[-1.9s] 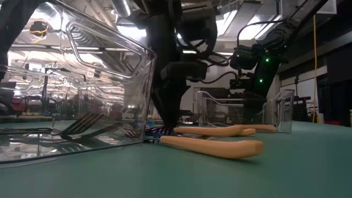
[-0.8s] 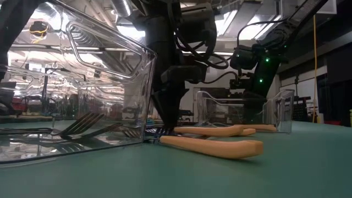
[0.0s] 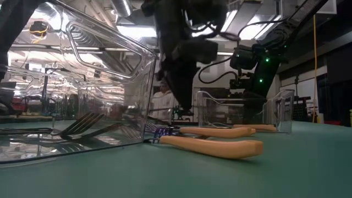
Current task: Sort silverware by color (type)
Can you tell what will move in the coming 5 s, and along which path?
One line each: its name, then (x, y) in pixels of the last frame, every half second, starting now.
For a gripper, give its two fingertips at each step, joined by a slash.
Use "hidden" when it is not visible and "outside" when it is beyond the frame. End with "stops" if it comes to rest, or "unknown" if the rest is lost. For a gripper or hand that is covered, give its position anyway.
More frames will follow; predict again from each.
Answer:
dark metal fork: (181, 112) (190, 76) (181, 43) (161, 27) hidden hidden (50, 79) (47, 114) (45, 128) (49, 131) (49, 133)
robot's left gripper: (187, 109)/(187, 109) (199, 77)/(199, 77) (180, 43)/(180, 42) (138, 16)/(138, 15) outside (72, 25)/(71, 25) (54, 80)/(52, 80) (44, 122)/(42, 122) (38, 126)/(36, 126) (37, 127)/(22, 130) (47, 105)/(32, 106)
robot's right gripper: (244, 123)/(245, 122) (244, 123)/(245, 122) (244, 123)/(245, 122) (245, 116)/(246, 116) (232, 97)/(232, 98) (219, 76)/(217, 78) (216, 62)/(212, 66) (212, 59)/(209, 63) (199, 66)/(197, 70) (198, 73)/(197, 77) (197, 53)/(194, 59)

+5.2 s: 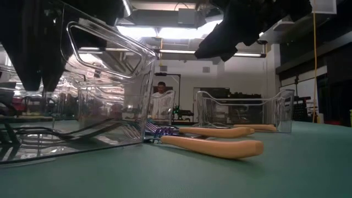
fork with tan handle: (202, 131) (202, 131) (202, 131) (202, 131) (202, 131) (203, 131) (205, 131) (207, 131) (208, 130) (210, 125) (219, 88)
robot's left gripper: (47, 93)/(32, 92) (44, 64)/(28, 61) (63, 55)/(49, 52) (64, 55)/(50, 52) (66, 55)/(52, 51) (67, 54)/(53, 51) (67, 54)/(54, 51) (68, 54)/(54, 51) (68, 54)/(54, 51) (65, 55)/(51, 51) (100, 27)/(90, 21)
robot's right gripper: (199, 49)/(195, 56) (194, 41)/(193, 50) (192, 64)/(193, 70) (187, 115)/(189, 116) (185, 124)/(188, 124) (184, 123)/(189, 125) (186, 132)/(191, 133) (191, 137)/(196, 138) (193, 138)/(196, 138) (195, 130)/(196, 130) (211, 83)/(211, 84)

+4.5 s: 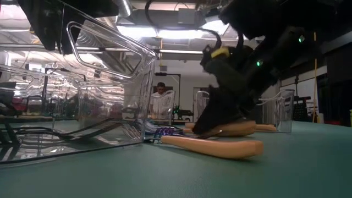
fork with tan handle: (209, 127) (219, 90) (230, 63) (247, 77) (251, 96) (254, 113) (254, 117) (254, 118) (253, 124) (252, 127) (252, 127)
robot's left gripper: (65, 55)/(52, 51) (94, 30)/(84, 25) (157, 15)/(152, 10) (174, 29)/(172, 26) (176, 30)/(175, 27) stops
robot's right gripper: (195, 132)/(197, 133) (210, 85)/(211, 86) (226, 64)/(226, 64) (241, 82)/(242, 82) (245, 100)/(246, 100) (249, 121)/(249, 121) (250, 124)/(250, 124) (250, 125)/(250, 124) (249, 125)/(251, 124) (249, 125)/(251, 124) (245, 110)/(247, 110)

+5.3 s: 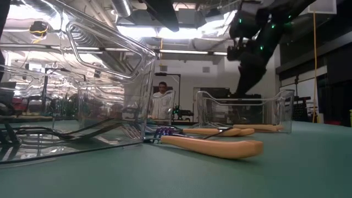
iridescent purple fork: (167, 132) (167, 132) (167, 132) (167, 132) (167, 132) (167, 132) (167, 132) (167, 132) (171, 132) (175, 133) (174, 98)
robot's left gripper: (177, 30)/(176, 27) (177, 31)/(177, 26) (182, 47)/(185, 43) (181, 62)/(184, 59) (184, 60)/(179, 60) (184, 86)/(174, 87) (179, 118)/(168, 119) (178, 136)/(167, 138) (177, 137)/(170, 138) (174, 137)/(173, 137) (179, 113)/(178, 113)
robot's right gripper: (237, 96)/(239, 97) (229, 81)/(227, 83) (233, 77)/(229, 79) (233, 78)/(229, 79) (233, 77)/(229, 79) (237, 79)/(233, 81) (248, 73)/(243, 75) stops

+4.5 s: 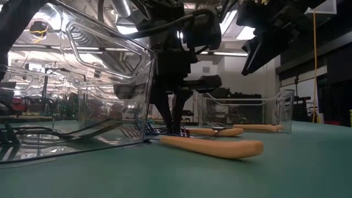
iridescent purple fork: (175, 133) (174, 98) (172, 63) (170, 38) (160, 56) (144, 76) (138, 92) (132, 108) (130, 114) (129, 116) (128, 118)
robot's left gripper: (174, 137)/(173, 137) (179, 113)/(178, 113) (185, 51)/(184, 51) (170, 39)/(169, 39) (163, 57)/(163, 56) (143, 80)/(143, 80) (134, 109)/(134, 109) (128, 120)/(128, 121) (128, 121)/(128, 122) (128, 121)/(128, 122) (130, 115)/(131, 115)
robot's right gripper: (248, 72)/(243, 75) (246, 74)/(242, 75) (246, 74)/(242, 76) (248, 75)/(243, 77) (253, 79)/(248, 80) stops

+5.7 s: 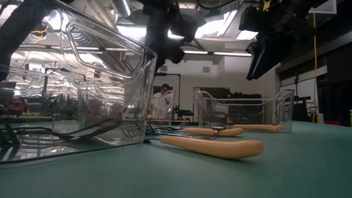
robot's left gripper: (146, 88)/(147, 88) (160, 79)/(161, 79) (210, 59)/(215, 56) (212, 69)/(218, 67) (208, 108)/(214, 107) (209, 124)/(215, 123) (210, 123)/(216, 122) (212, 122)/(218, 121) (210, 137)/(217, 137) (204, 141)/(211, 141) (203, 142)/(206, 142)

